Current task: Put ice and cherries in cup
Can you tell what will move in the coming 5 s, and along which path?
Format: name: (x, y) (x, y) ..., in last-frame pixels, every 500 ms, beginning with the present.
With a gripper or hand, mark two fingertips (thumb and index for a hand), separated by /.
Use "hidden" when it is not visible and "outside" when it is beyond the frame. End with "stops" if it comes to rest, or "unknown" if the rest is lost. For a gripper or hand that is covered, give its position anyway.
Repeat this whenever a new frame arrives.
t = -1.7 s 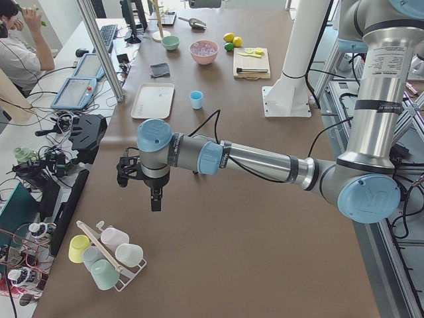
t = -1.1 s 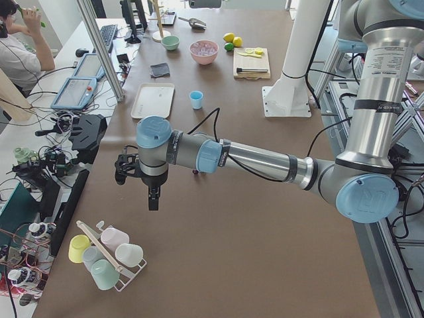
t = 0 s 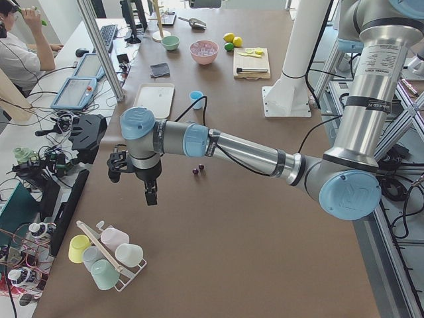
clear ice cube: (204, 53) (204, 53) (204, 53) (204, 53) (204, 53) (204, 53) (204, 53) (203, 52) (199, 48) (193, 45) (186, 46)
person's hand: (38, 14)/(34, 7) (38, 14)/(34, 7) (37, 13)/(33, 7) (37, 13)/(32, 7) (36, 13)/(31, 7) (36, 13)/(31, 8) (36, 13)/(31, 8) (34, 14)/(29, 9) (23, 18)/(17, 13) (18, 20)/(11, 16) (17, 21)/(10, 17)
robot's left gripper: (154, 204)/(154, 181) (153, 198)/(152, 175) (151, 197)/(152, 174) (151, 197)/(151, 175) (149, 195)/(150, 172) (147, 192)/(149, 170) (148, 193)/(150, 171) (150, 195)/(152, 173) (153, 198)/(155, 176) stops
robot's right gripper: (192, 6)/outside (190, 11)/(189, 5) (188, 20)/(185, 13) (190, 38)/(189, 30) (197, 47)/(196, 39) (204, 53)/(202, 44) (205, 54)/(203, 47) (204, 53)/(203, 50) (201, 50)/(200, 47) (192, 42)/(191, 39) (186, 46)/(185, 44)

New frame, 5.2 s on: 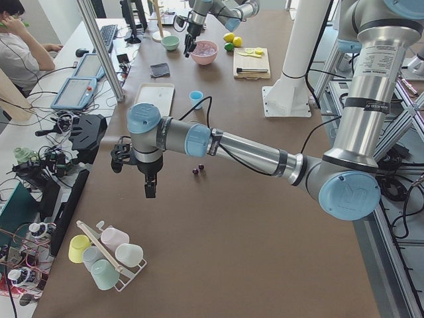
clear ice cube: (187, 56) (191, 80) (196, 91) hidden hidden hidden hidden hidden hidden hidden hidden
robot's left gripper: (153, 196)/(155, 174) (154, 193)/(156, 171) (156, 195)/(159, 174) (158, 199)/(161, 177) (158, 198)/(161, 177) (162, 199)/(164, 177) (163, 200)/(166, 178) (162, 199)/(165, 177) (160, 198)/(163, 176) stops
robot's right gripper: (186, 58)/(185, 55) (190, 81)/(189, 79) (196, 91)/(194, 89) (198, 92)/(193, 86) (192, 73)/(186, 67) (188, 47)/(184, 41) (195, 44)/(189, 37) (200, 46)/(195, 38) (204, 50)/(198, 43) (207, 53)/(203, 47) (209, 55)/(205, 50)

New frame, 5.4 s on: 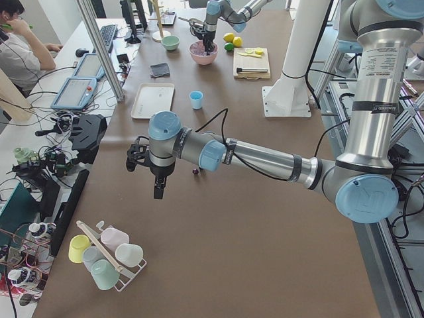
clear ice cube: (207, 54) (202, 49) (195, 47) (188, 50) (187, 60) (190, 75) (192, 89) hidden hidden hidden hidden
robot's right gripper: (208, 55)/(206, 52) (205, 53)/(203, 51) (194, 44)/(192, 42) (186, 47)/(185, 45) (185, 63)/(183, 61) (186, 81)/(184, 79) (192, 90)/(190, 88) (196, 93)/(192, 88) (193, 83)/(187, 76) (189, 60)/(183, 54) (191, 48)/(186, 42)

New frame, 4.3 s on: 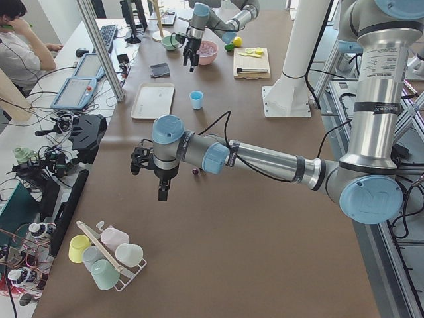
clear ice cube: (205, 54) (205, 54) (205, 54) (205, 54) (205, 54) (205, 54) (205, 54) (205, 54) (202, 53) (195, 51) (193, 58)
person's hand: (19, 23)/(13, 19) (19, 23)/(13, 19) (19, 24)/(13, 20) (19, 24)/(13, 20) (19, 23)/(13, 19) (19, 23)/(13, 19) (18, 21)/(12, 17) (17, 19)/(11, 15) (19, 18)/(13, 13) (24, 17)/(20, 12) (28, 16)/(23, 11)
robot's left gripper: (164, 198)/(168, 177) (166, 201)/(170, 179) (166, 200)/(170, 178) (165, 199)/(169, 177) (163, 197)/(168, 176) (161, 193)/(167, 172) (161, 190)/(167, 169) stops
robot's right gripper: (191, 71)/(184, 65) (190, 51)/(185, 45) (191, 47)/(187, 40) (194, 48)/(191, 41) (199, 52)/(196, 45) (203, 56)/(201, 49) (206, 59)/(204, 52) (205, 58)/(205, 56) (203, 56)/(203, 54) (196, 50)/(196, 49) (187, 53)/(187, 51)

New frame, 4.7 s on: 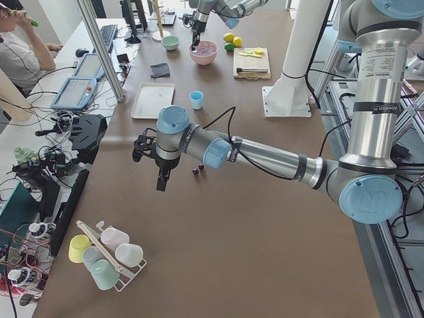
clear ice cube: (193, 50) (193, 62) (194, 74) (194, 87) hidden hidden hidden hidden hidden hidden hidden
person's hand: (26, 17)/(22, 11) (28, 16)/(24, 11) (30, 16)/(26, 10) (32, 16)/(28, 10) (32, 16)/(28, 10) (32, 16)/(28, 10) (33, 16)/(29, 10) (34, 16)/(30, 10) (35, 16)/(31, 10) (37, 16)/(33, 10) (38, 16)/(34, 10)
robot's left gripper: (162, 189)/(168, 168) (163, 189)/(168, 168) (163, 189)/(169, 168) (164, 190)/(170, 169) (165, 191)/(170, 170) (163, 187)/(169, 167) (158, 182)/(165, 162) (160, 169)/(164, 149) (168, 162)/(171, 145) (182, 164)/(185, 148) (187, 175)/(191, 160)
robot's right gripper: (193, 50)/(192, 49) (187, 56)/(186, 55) (189, 74)/(188, 72) (193, 88)/(192, 86) (192, 93)/(191, 91) (193, 91)/(189, 86) (186, 66)/(181, 61) (180, 35)/(175, 31) (182, 21)/(177, 17) (183, 20)/(178, 15) (186, 20)/(181, 15)

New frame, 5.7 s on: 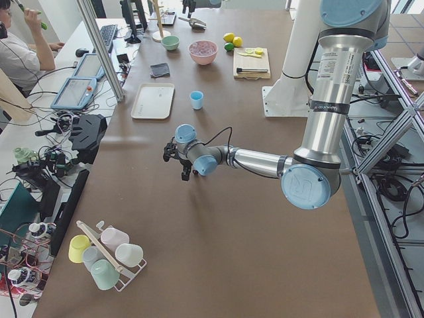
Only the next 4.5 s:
dark red cherry pair: (198, 170) (198, 170) (198, 170) (197, 165) (195, 160) (185, 130) (177, 101) (184, 92) (189, 92) (195, 92)
robot's left gripper: (188, 179)/(192, 164) (189, 177)/(193, 163) (191, 176)/(195, 164) (194, 175)/(195, 171) (190, 163)/(192, 159) (178, 127)/(180, 123) (171, 102)/(172, 98) (178, 90)/(179, 87) (191, 90)/(192, 87) (193, 90)/(194, 87)

